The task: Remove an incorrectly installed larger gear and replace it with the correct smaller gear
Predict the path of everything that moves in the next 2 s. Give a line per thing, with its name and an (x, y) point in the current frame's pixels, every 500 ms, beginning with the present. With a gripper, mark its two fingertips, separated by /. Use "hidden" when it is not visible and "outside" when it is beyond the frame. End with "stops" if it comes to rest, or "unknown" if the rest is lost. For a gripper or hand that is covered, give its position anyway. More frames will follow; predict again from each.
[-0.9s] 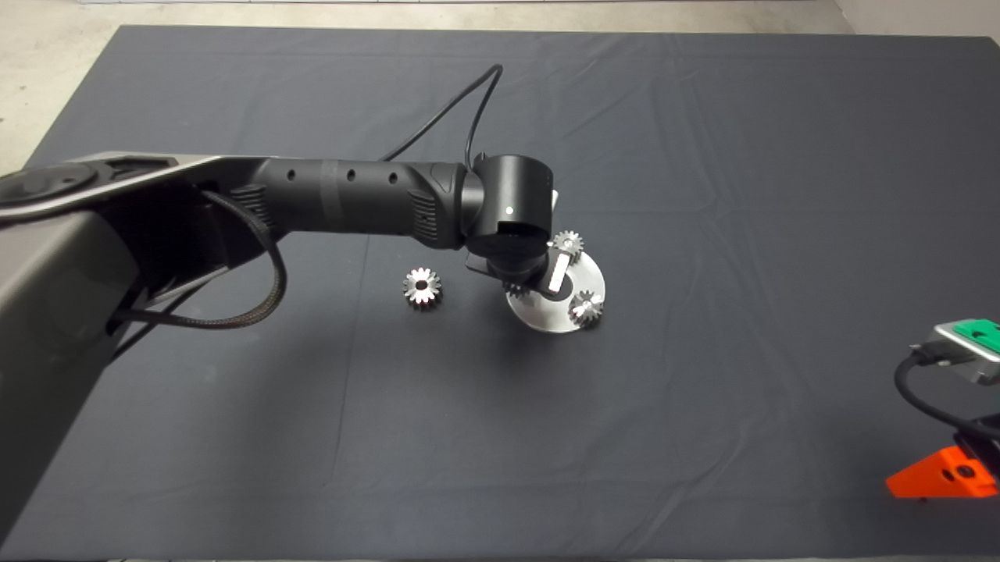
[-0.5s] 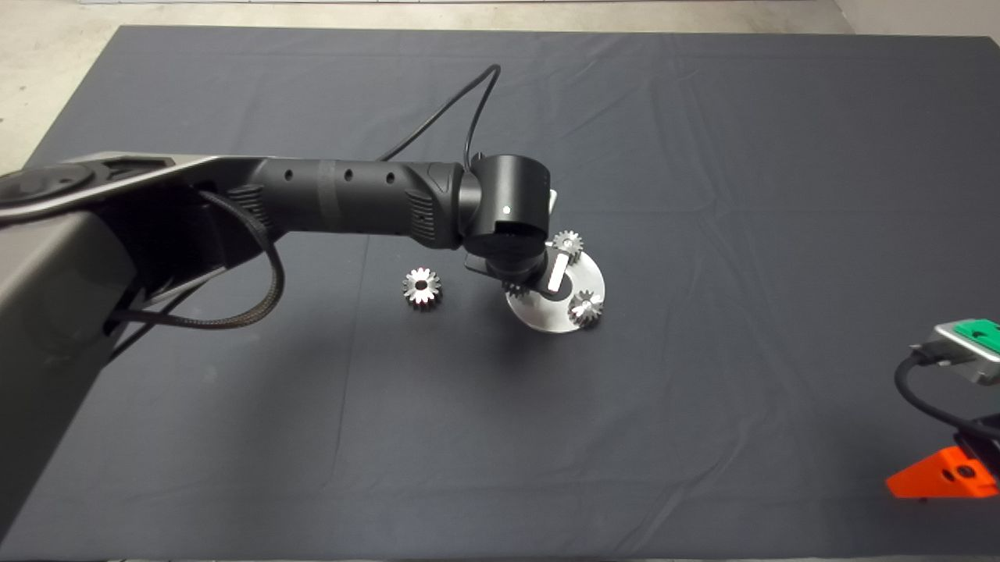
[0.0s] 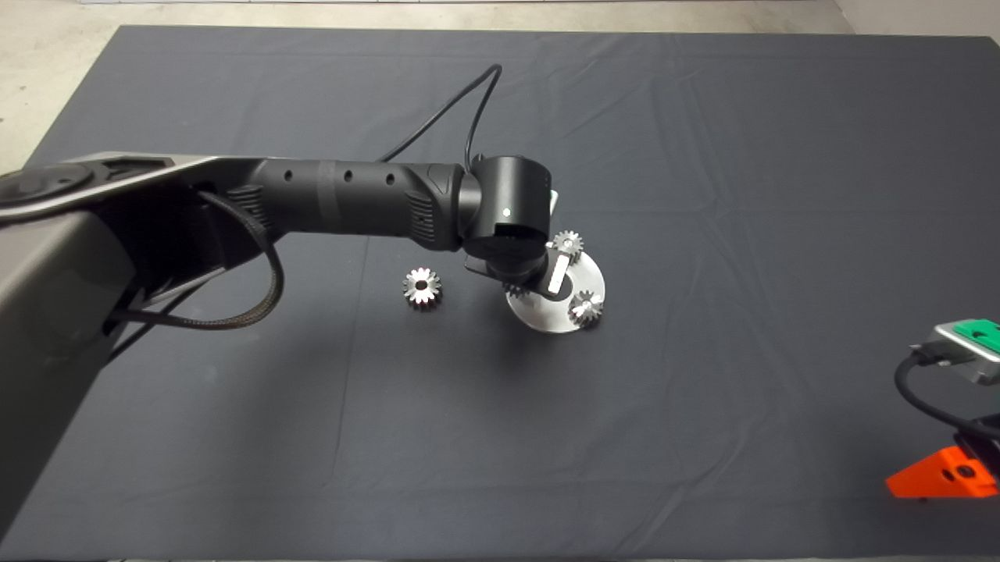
robot's left gripper: (513, 275)/(536, 281) (512, 276)/(540, 284) (512, 273)/(547, 284) (405, 306)/(455, 325) (165, 488)/(243, 505)

